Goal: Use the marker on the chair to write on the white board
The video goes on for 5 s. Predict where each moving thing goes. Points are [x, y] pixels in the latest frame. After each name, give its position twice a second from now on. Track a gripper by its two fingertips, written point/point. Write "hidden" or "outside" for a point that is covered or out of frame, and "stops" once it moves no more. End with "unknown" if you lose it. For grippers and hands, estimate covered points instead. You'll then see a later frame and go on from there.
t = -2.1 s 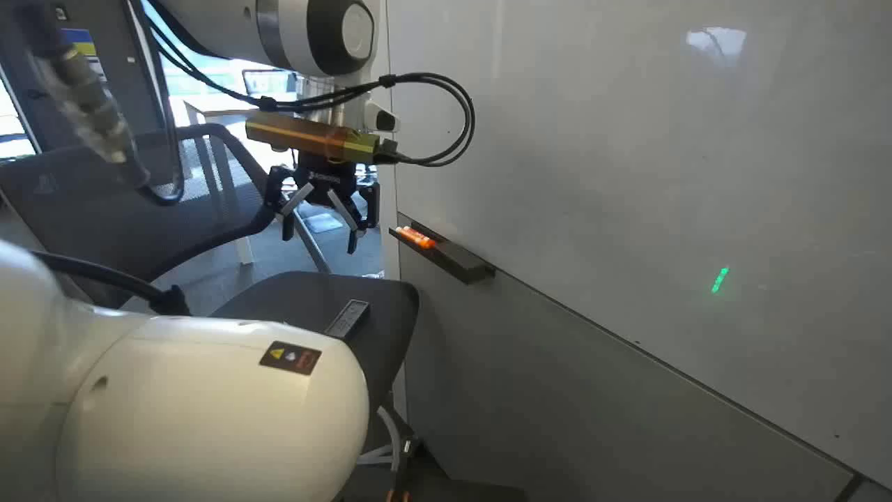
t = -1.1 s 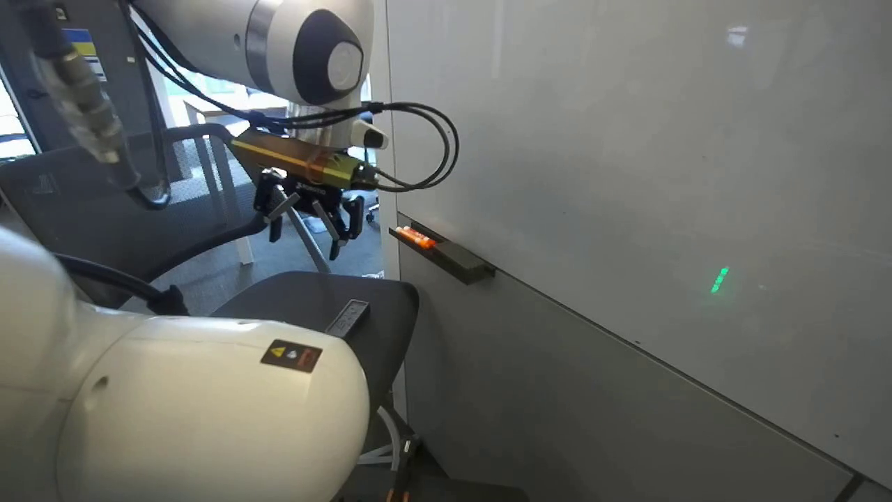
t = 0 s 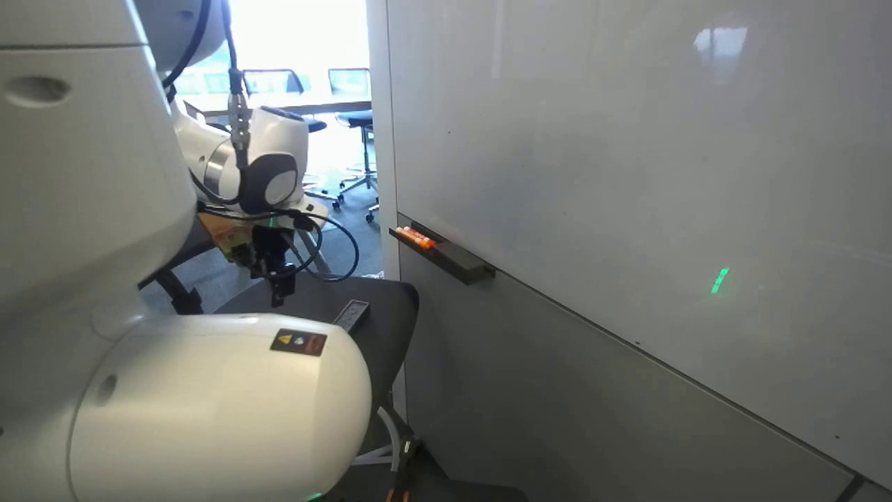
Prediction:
gripper: [278, 304]/[257, 279] [278, 323]/[272, 293] [271, 334]/[275, 302] [278, 347]/[283, 314] [284, 360]/[291, 327] [282, 362]/[289, 329] [266, 359]/[276, 333] [266, 339]/[275, 318] [275, 343]/[285, 322] [287, 350]/[296, 327] [287, 350]/[295, 327]

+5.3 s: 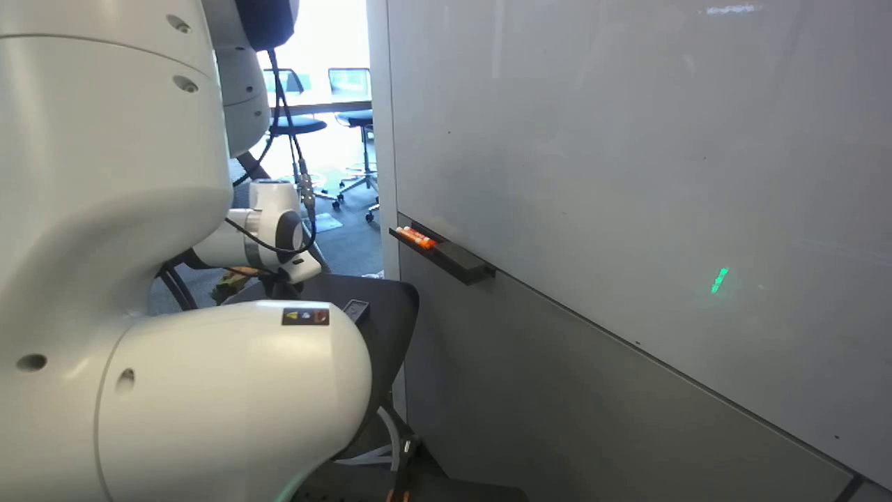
white marker with black tip: hidden hidden hidden hidden hidden [295, 216] [322, 179] [351, 155] [364, 142] [377, 131] [384, 126]
gripper: [288, 347]/[292, 333] [289, 342]/[290, 336] [279, 343]/[279, 337] [251, 331]/[250, 327] [275, 284]/[271, 281] [300, 227]/[296, 225] [325, 185]/[319, 184] [354, 162]/[348, 161] [365, 146]/[359, 145] [381, 136]/[375, 135] [391, 129]/[386, 128]

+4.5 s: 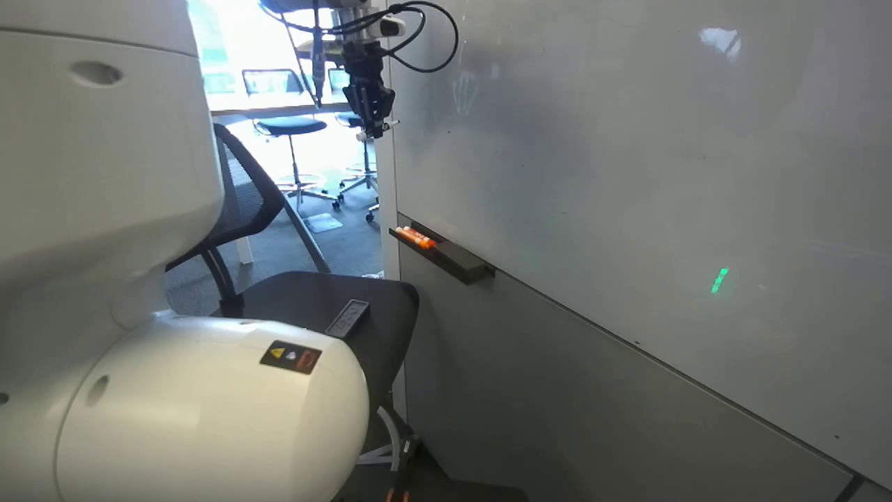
white marker with black tip: [376, 131] [384, 126] [391, 121] [398, 117] [400, 118] [402, 119] [405, 124] [400, 131] [396, 130] [393, 125] [392, 120]
gripper: [380, 137]/[374, 136] [391, 129]/[385, 128] [394, 127]/[388, 126] [398, 123]/[392, 121] [397, 121]/[391, 120] [398, 117]/[394, 116] [405, 132]/[401, 131] [401, 139]/[396, 139] [396, 137]/[391, 137] [394, 127]/[389, 127] [392, 127]/[387, 126]

